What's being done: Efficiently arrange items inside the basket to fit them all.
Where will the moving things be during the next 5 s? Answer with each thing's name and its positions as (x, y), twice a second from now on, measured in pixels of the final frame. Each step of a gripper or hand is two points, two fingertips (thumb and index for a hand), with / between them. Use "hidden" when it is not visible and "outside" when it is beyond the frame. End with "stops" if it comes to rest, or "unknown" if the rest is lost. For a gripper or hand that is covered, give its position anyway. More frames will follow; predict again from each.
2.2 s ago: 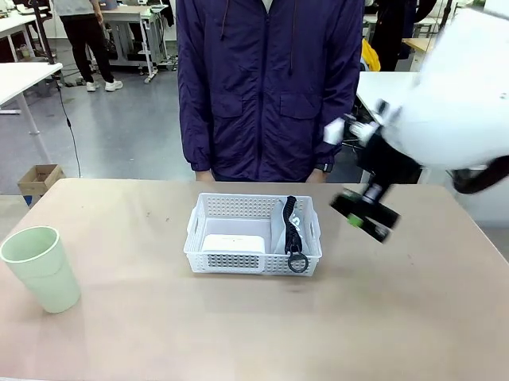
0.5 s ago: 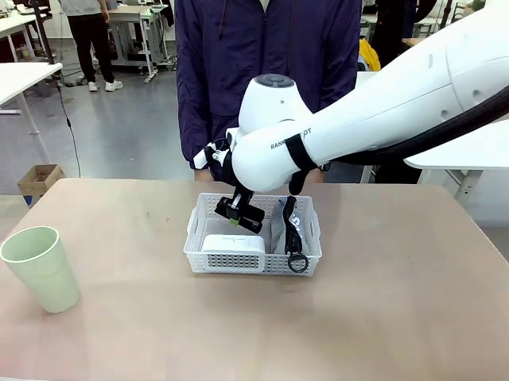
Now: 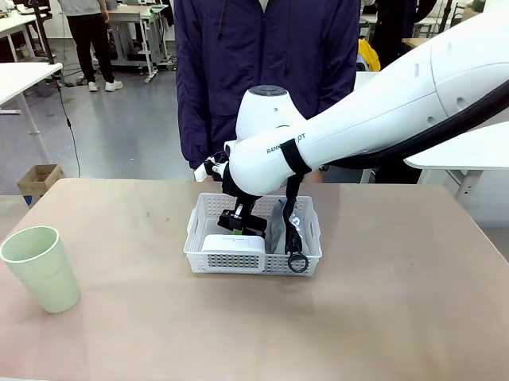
black stapler: (243, 224) (243, 225) (244, 228) (244, 228) (244, 228) (244, 228) (240, 233) (238, 239) stops
hand on the left: (216, 195)/(210, 205) (216, 195)/(210, 205) (216, 195)/(210, 205) (221, 186)/(216, 195) (226, 177)/(223, 185) (230, 189)/(225, 205) (227, 206)/(216, 228) (222, 215)/(204, 239) (238, 169)/(237, 178) (211, 183)/(207, 193) (199, 193)/(193, 202)
hand on the right: (301, 194)/(305, 204) (300, 194)/(305, 203) (300, 194)/(305, 203) (291, 182)/(292, 190) (283, 170)/(280, 176) (264, 184)/(269, 204) (257, 202)/(263, 231) (267, 207)/(267, 238) (271, 158)/(258, 172) (297, 180)/(298, 190) (291, 188)/(296, 198)
robot's right gripper: (243, 225)/(238, 233) (246, 220)/(237, 235) (248, 216)/(236, 236) (256, 189)/(241, 211) (343, 170)/(324, 182) (452, 179)/(452, 173) (448, 238)/(463, 228) (459, 231)/(472, 221) stops

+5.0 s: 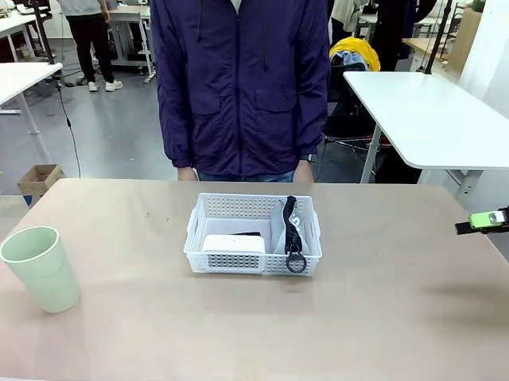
hand on the left: (199, 193)/(193, 202) (196, 195)/(190, 205) (205, 192)/(200, 202) (226, 192)/(220, 202) (225, 192)/(220, 202) (221, 193)/(215, 202) stops
hand on the right: (291, 188)/(296, 198) (292, 189)/(297, 199) (293, 190)/(297, 201) (312, 192)/(317, 201) (313, 193)/(318, 203) (310, 194)/(315, 204) stops
robot's left gripper: outside outside outside outside outside outside outside/(5, 278) (5, 319)/(25, 284) (20, 320)/(41, 286) (29, 315)/(48, 282) (40, 309)/(58, 278)

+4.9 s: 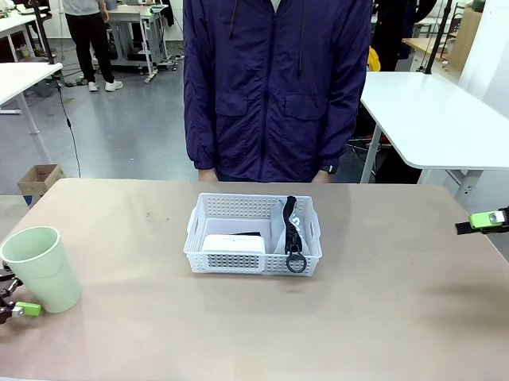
light green cup: (43, 269) (47, 272) (50, 274) (56, 273) (55, 265) (39, 234) (15, 189) (0, 159) (79, 167) (177, 179) (196, 181)
robot's left gripper: (38, 311)/(56, 279) (47, 307)/(66, 276) (49, 296)/(71, 264) (66, 282)/(81, 260) (65, 282)/(80, 260) (33, 209)/(36, 198) outside outside (24, 145)/(31, 118) (183, 197)/(186, 167) (215, 203)/(217, 176)

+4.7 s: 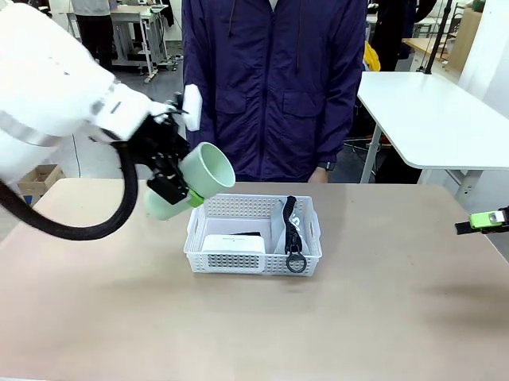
light green cup: (190, 181) (200, 182) (220, 186) (236, 191) (238, 200) (236, 210) (237, 215) stops
robot's left gripper: (201, 201)/(204, 172) (211, 201)/(213, 174) (230, 203)/(227, 178) (247, 208)/(242, 187) (248, 218)/(245, 196) (245, 227)/(242, 204) (245, 232)/(243, 210) (244, 236)/(242, 213) (245, 236)/(243, 212) (245, 235)/(243, 211) (250, 197)/(244, 172)

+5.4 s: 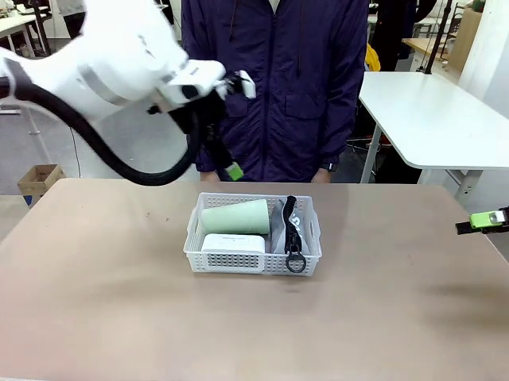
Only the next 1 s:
robot's left gripper: (238, 176)/(231, 157) (143, 164)/(154, 169) (48, 177)/(72, 200)

